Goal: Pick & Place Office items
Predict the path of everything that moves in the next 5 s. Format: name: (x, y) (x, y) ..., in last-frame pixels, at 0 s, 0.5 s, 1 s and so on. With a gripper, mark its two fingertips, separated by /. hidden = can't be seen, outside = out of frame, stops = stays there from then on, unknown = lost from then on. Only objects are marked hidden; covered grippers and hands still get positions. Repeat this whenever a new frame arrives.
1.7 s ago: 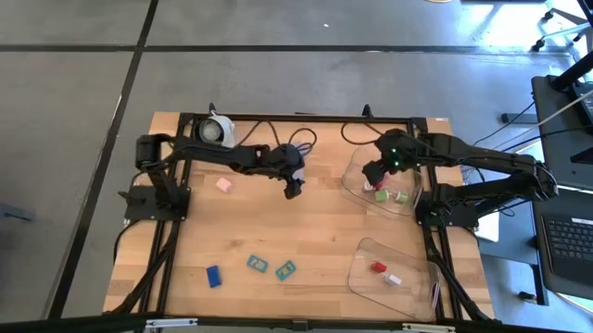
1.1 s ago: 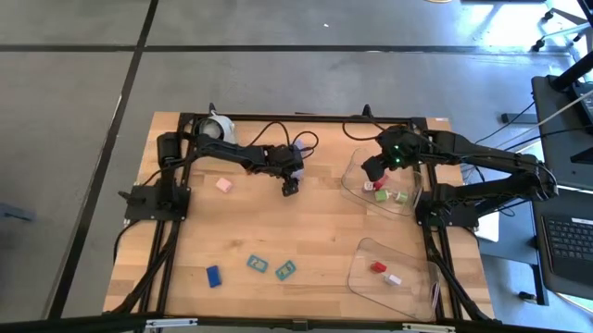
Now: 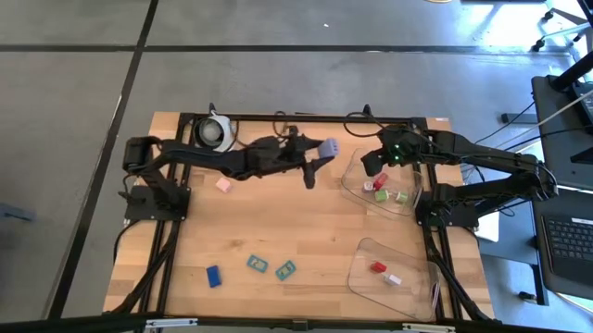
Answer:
purple block: (328, 148) (325, 153) (321, 159) (318, 161) (315, 162) (315, 161) (315, 160) (318, 159) (325, 155) (332, 155) (340, 158)
robot's left gripper: (329, 145)/(334, 158) (327, 145)/(333, 160) (325, 152)/(330, 167) (316, 153)/(322, 166) (311, 157)/(317, 169) (310, 154)/(316, 166) (314, 154)/(321, 167) (314, 154)/(321, 167) (316, 153)/(325, 169) stops
robot's right gripper: (361, 160)/(374, 153) (361, 156)/(374, 149) (354, 154)/(367, 149) (335, 160)/(345, 156) (314, 167)/(324, 163) (320, 166)/(328, 160) (311, 164)/(319, 158) (313, 162)/(317, 160) (315, 165)/(318, 162) (337, 147)/(341, 144) (349, 137)/(349, 133)

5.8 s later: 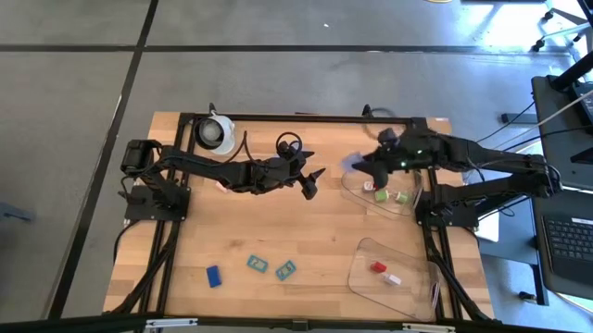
robot's left gripper: (315, 153)/(325, 168) (315, 153)/(325, 168) (315, 154)/(325, 169) (315, 154)/(326, 169) (292, 180)/(303, 191) (234, 184)/(249, 192) (219, 175)/(224, 191) (223, 177)/(219, 193) (223, 181)/(222, 193) (240, 183)/(243, 193) (313, 167)/(317, 178)
robot's right gripper: (353, 166)/(355, 161) (384, 172)/(390, 168) (385, 189)/(392, 186) (382, 189)/(392, 185) (380, 193)/(393, 187) (380, 195)/(393, 188) (379, 194)/(392, 188) (376, 193)/(389, 187) (374, 194)/(387, 188) (370, 195)/(383, 189) (359, 177)/(370, 171)

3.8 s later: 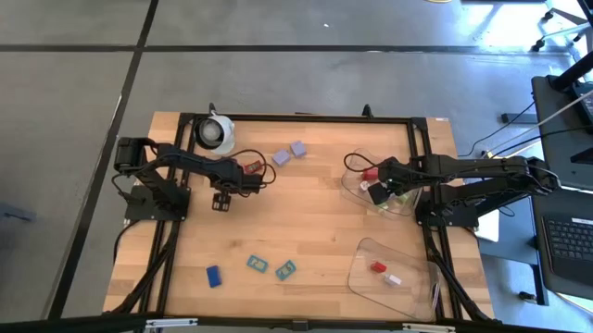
pink pencil sharpener: hidden hidden hidden (325, 154) (323, 153) (317, 147) (316, 146) (319, 150) (321, 152) (321, 154) (328, 153)
robot's left gripper: (224, 179)/(221, 194) (223, 184)/(223, 194) (285, 176)/(289, 186) (327, 151)/(331, 164) (328, 156)/(332, 168) (309, 133)/(319, 143) (314, 142)/(323, 153) (319, 148)/(326, 159) (319, 147)/(326, 160) (319, 146)/(325, 159) (321, 147)/(328, 163)
robot's right gripper: (374, 194)/(387, 188) (373, 194)/(386, 188) (363, 189)/(375, 184) (353, 158)/(362, 149) (346, 172)/(345, 153) (327, 155)/(332, 143) (317, 154)/(324, 140) (310, 160)/(319, 144) (312, 156)/(318, 148) (313, 155)/(317, 151) (314, 158)/(317, 154)

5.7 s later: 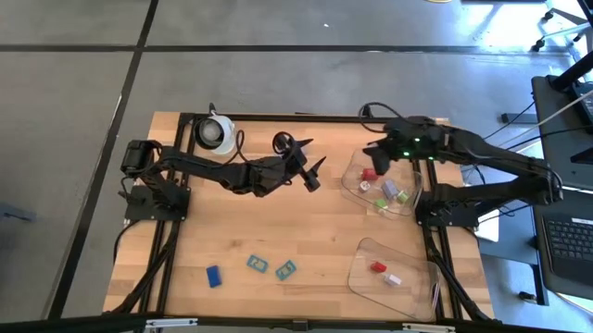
pink pencil sharpener: (372, 149) hidden hidden hidden hidden hidden hidden hidden hidden hidden (380, 191)
blue block: (213, 276) (213, 276) (213, 276) (213, 276) (213, 276) (213, 276) hidden hidden hidden hidden (300, 190)
robot's left gripper: (314, 139)/(326, 156) (313, 141)/(327, 155) (312, 141)/(326, 153) (319, 152)/(331, 163) (311, 203)/(321, 212) (255, 258)/(270, 266) (221, 275)/(239, 279) (206, 277)/(224, 280) (216, 277)/(225, 279) (257, 248)/(265, 250) (294, 190)/(302, 196)
robot's right gripper: (363, 150)/(367, 146) (381, 171)/(386, 167) (378, 185)/(383, 182) (377, 187)/(384, 183) (372, 191)/(381, 184) (368, 190)/(378, 184) (366, 191)/(377, 186) (366, 191)/(377, 186) (366, 191)/(377, 186) (363, 188)/(373, 183) (351, 180)/(359, 174)

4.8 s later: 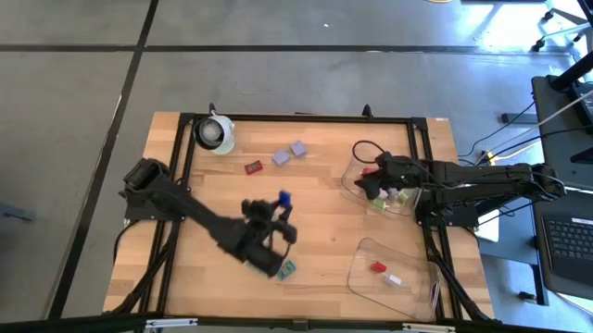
blue block: (284, 199) (323, 178) (342, 166) (347, 158) (347, 159) (349, 159) (350, 161) stops
robot's left gripper: (282, 202)/(291, 207) (318, 178)/(325, 186) (343, 163)/(348, 173) (346, 160)/(351, 168) (347, 162)/(351, 170) (348, 163)/(353, 171) (349, 163)/(353, 171) (351, 169)/(354, 177) stops
robot's right gripper: (354, 183)/(363, 177) (349, 184)/(355, 178) (349, 185)/(354, 178) (348, 185)/(352, 176) (354, 183)/(350, 166) (354, 183)/(351, 165) (356, 179)/(355, 161) (349, 178)/(346, 159) (347, 179)/(343, 161) (345, 179)/(340, 163) (352, 175)/(348, 159)

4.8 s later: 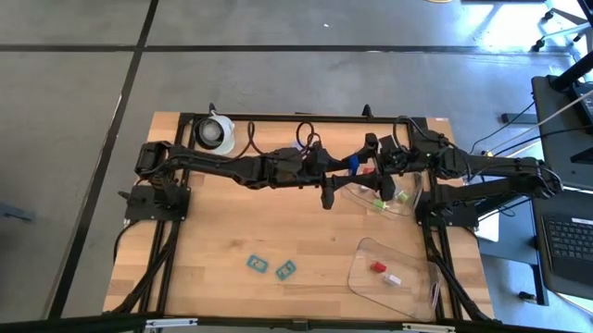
blue block: (353, 165) (353, 166) (353, 167) (353, 167) (353, 167) (356, 169) (373, 187) (392, 223) (396, 254) (392, 271) (387, 270)
robot's left gripper: (353, 169)/(356, 179) (353, 170)/(356, 180) (353, 169)/(356, 179) (353, 169)/(356, 179) (353, 168)/(356, 178) (350, 165)/(356, 178) (348, 167)/(355, 182) (336, 180)/(345, 192) (328, 195)/(336, 207) (326, 200)/(335, 214) (325, 204)/(334, 217)
robot's right gripper: (347, 177)/(342, 160) (353, 178)/(348, 162) (352, 176)/(348, 161) (345, 174)/(341, 163) (344, 172)/(342, 164) (345, 175)/(343, 166) (362, 183)/(362, 176) (384, 229)/(384, 224) (401, 271)/(400, 262) (391, 278)/(388, 268) (385, 275)/(381, 264)

